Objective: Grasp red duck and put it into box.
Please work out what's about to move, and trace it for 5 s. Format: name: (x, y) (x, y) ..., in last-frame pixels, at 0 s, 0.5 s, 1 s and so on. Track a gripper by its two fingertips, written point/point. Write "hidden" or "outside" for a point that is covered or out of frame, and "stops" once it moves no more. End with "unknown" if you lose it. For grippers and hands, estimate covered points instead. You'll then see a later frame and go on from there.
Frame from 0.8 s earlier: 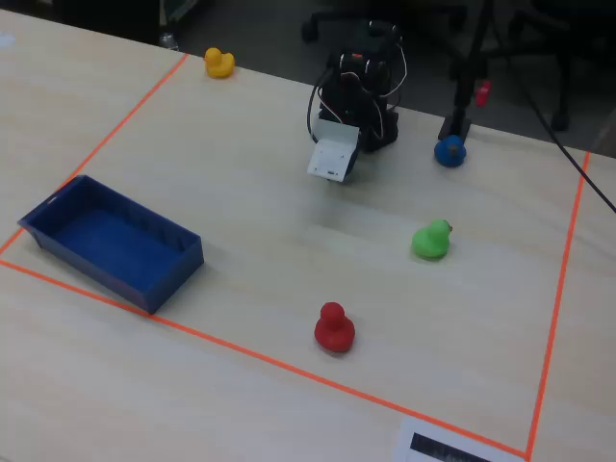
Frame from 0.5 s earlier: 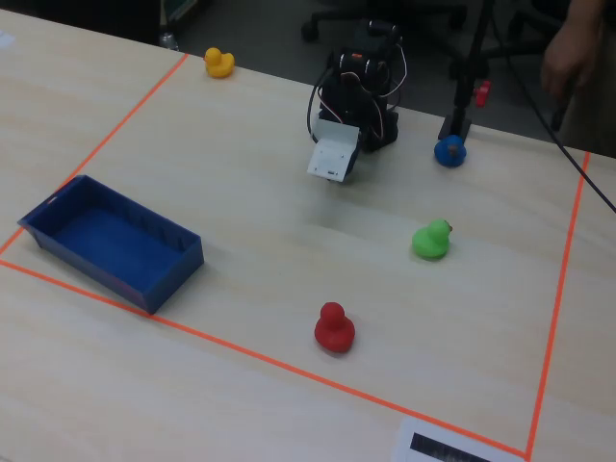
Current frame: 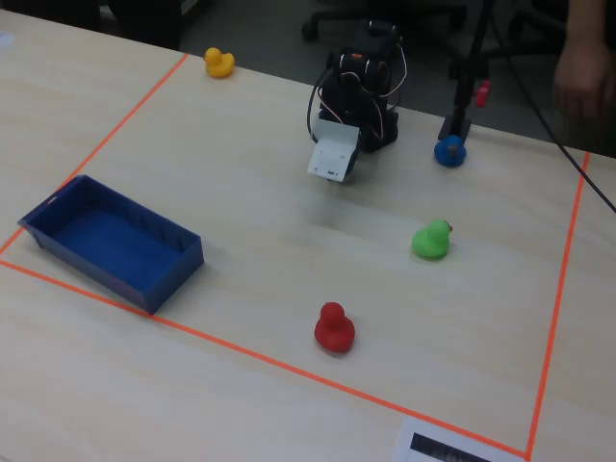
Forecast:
red rubber duck: (334, 328) (334, 328) (334, 328) (334, 328) (334, 328) (334, 328) (334, 328) (334, 328) (333, 329) (317, 328) (257, 302)
black robot gripper: (329, 181)/(336, 182) (329, 181)/(336, 182) (330, 181)/(336, 182) (330, 182)/(337, 183) (326, 193)/(340, 195) (316, 222)/(346, 226) (306, 250)/(353, 257) (311, 301)/(363, 307) (303, 323)/(356, 327) (302, 325)/(327, 328) (247, 298)/(264, 303)

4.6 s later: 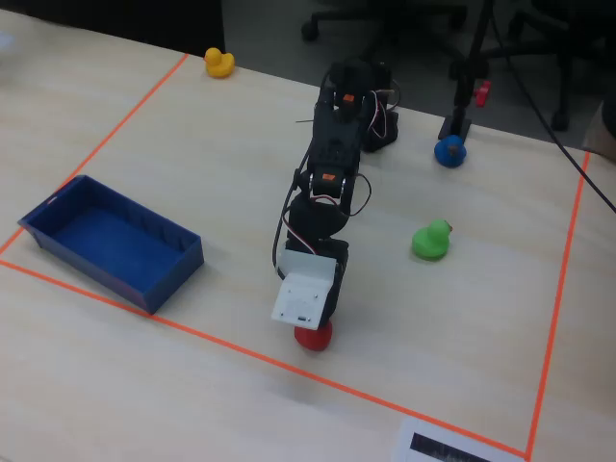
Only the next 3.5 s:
red rubber duck: (313, 327) (243, 295) (173, 264) (132, 248) (136, 256) (140, 264) stops
black robot gripper: (302, 324)/(321, 328) (233, 291)/(250, 297) (165, 258)/(180, 266) (139, 224)/(153, 232) (179, 188)/(190, 194) (219, 153)/(228, 156) (328, 166)/(338, 167) (332, 181)/(340, 182)

